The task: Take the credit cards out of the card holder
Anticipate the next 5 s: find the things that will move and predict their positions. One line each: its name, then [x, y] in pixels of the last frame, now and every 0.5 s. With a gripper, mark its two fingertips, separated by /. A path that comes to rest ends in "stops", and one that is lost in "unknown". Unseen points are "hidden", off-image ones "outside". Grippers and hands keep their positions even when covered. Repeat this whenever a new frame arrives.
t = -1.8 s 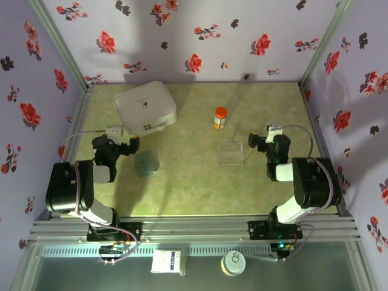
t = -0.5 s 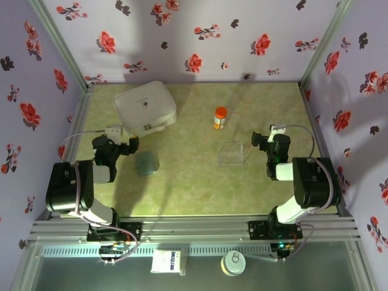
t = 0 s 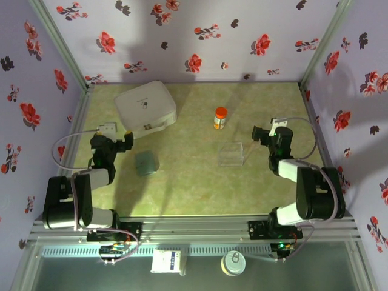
clear plastic tray: [231, 154] [231, 154] [231, 154] [231, 154] [229, 155] [217, 148] [202, 135] [197, 131] stops
green card holder: [145, 163] [145, 163] [145, 163] [145, 163] [145, 163] [145, 163] [145, 163] [150, 164] [162, 167] [185, 169] [193, 171]
robot's left gripper: [107, 132]/[128, 132] [110, 131]/[131, 130] [120, 137]/[138, 133] [137, 153]/[153, 150] [136, 163]/[153, 159] [136, 163]/[153, 159] [135, 164]/[153, 160] [139, 165]/[156, 162] [151, 166]/[168, 165] [181, 167]/[197, 169] [185, 166]/[194, 167]
robot's right gripper: [259, 127]/[280, 130] [256, 123]/[274, 127] [245, 135]/[259, 139] [237, 149]/[250, 152] [237, 157]/[244, 158] [228, 149]/[229, 149] [208, 134]/[209, 134] [207, 133]/[210, 133] [209, 132]/[215, 132] [215, 136]/[221, 137] [219, 143]/[225, 144]

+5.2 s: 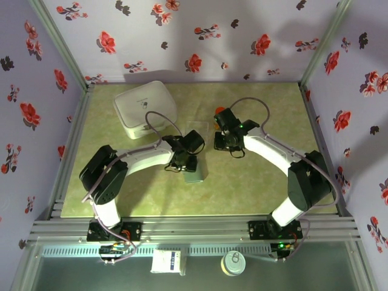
green card holder: [193, 171] [193, 171] [191, 171] [181, 170] [170, 172] [171, 173] [175, 174] [182, 176] [189, 178] [192, 178] [192, 178]
robot's left gripper: [186, 167]/[192, 168] [187, 164]/[195, 166] [202, 163]/[211, 165] [186, 160]/[200, 162] [180, 158]/[193, 161] [172, 161]/[187, 164] [165, 173]/[182, 176] [172, 182]/[185, 181] [179, 180]/[188, 178] [172, 178]/[179, 175] [175, 176]/[179, 174]
robot's right gripper: [218, 145]/[225, 146] [217, 152]/[223, 153] [233, 150]/[240, 152] [234, 154]/[242, 156] [224, 158]/[232, 159] [223, 158]/[231, 159] [221, 159]/[229, 161] [216, 160]/[225, 161] [207, 164]/[214, 165] [191, 171]/[198, 171] [192, 177]/[198, 176]

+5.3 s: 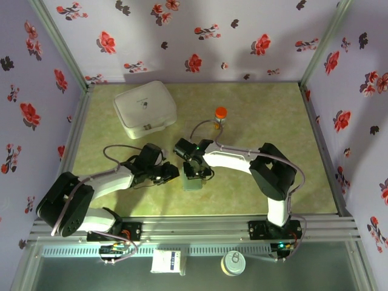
green card holder: [192, 178] [193, 178] [194, 178] [196, 177] [195, 176] [195, 176] [195, 176] [198, 172] [202, 167] [194, 166] [191, 168]
robot's left gripper: [177, 176]/[179, 175] [187, 178]/[189, 177] [190, 178]/[191, 178] [192, 178]/[192, 177] [190, 177]/[194, 174] [188, 176]/[193, 172] [186, 174]/[191, 170] [178, 166]/[183, 162] [171, 159]/[178, 155] [168, 156]/[175, 153] [173, 163]/[175, 162]
robot's right gripper: [193, 177]/[197, 176] [195, 176]/[196, 176] [198, 175]/[199, 175] [209, 173]/[209, 173] [210, 171]/[212, 171] [205, 172]/[210, 172] [205, 175]/[207, 175] [212, 170]/[213, 170] [212, 160]/[213, 160] [199, 158]/[200, 158] [202, 159]/[203, 159]

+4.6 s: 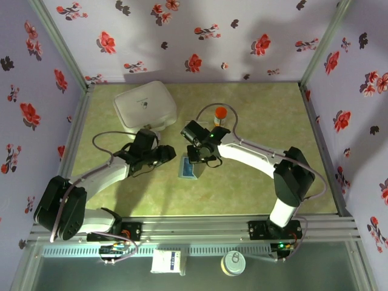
robot's left gripper: [168, 157]/[174, 154] [175, 165]/[176, 164] [180, 167]/[180, 167] stops
robot's right gripper: [196, 158]/[198, 158] [206, 160]/[207, 160] [212, 165]/[214, 165] [215, 164]/[216, 164] [217, 165]/[217, 165] [217, 166]/[219, 166] [219, 166]/[225, 165] [221, 165]/[228, 165] [225, 167]/[232, 166] [224, 163]/[231, 163] [204, 163]/[214, 163]

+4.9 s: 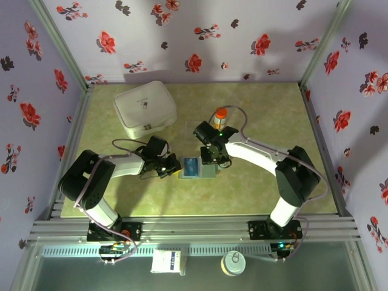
robot's left gripper: [181, 170]/[181, 170] [181, 170]/[181, 170] [181, 170]/[181, 170] [181, 170]/[181, 170] [178, 171]/[179, 170] [188, 168]/[188, 168] [191, 170]/[191, 170] [188, 171]/[188, 171] [188, 168]/[188, 168] [185, 169]/[185, 169] [185, 169]/[185, 169]
robot's right gripper: [208, 160]/[216, 160] [203, 167]/[218, 167] [207, 167]/[224, 167] [207, 167]/[224, 168] [205, 161]/[221, 161] [198, 163]/[208, 164] [200, 165]/[209, 166] [200, 163]/[210, 165] [194, 163]/[200, 164] [192, 165]/[196, 166] [193, 167]/[196, 168]

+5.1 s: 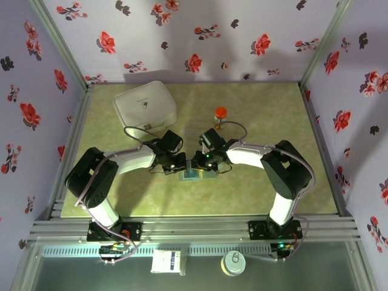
robot's left gripper: [185, 169]/[185, 169] [185, 169]/[185, 169] [182, 167]/[182, 167] [180, 168]/[180, 168] [180, 169]/[180, 169] [180, 169]/[180, 169] [185, 162]/[185, 162] [182, 162]/[182, 161] [184, 165]/[184, 165] stops

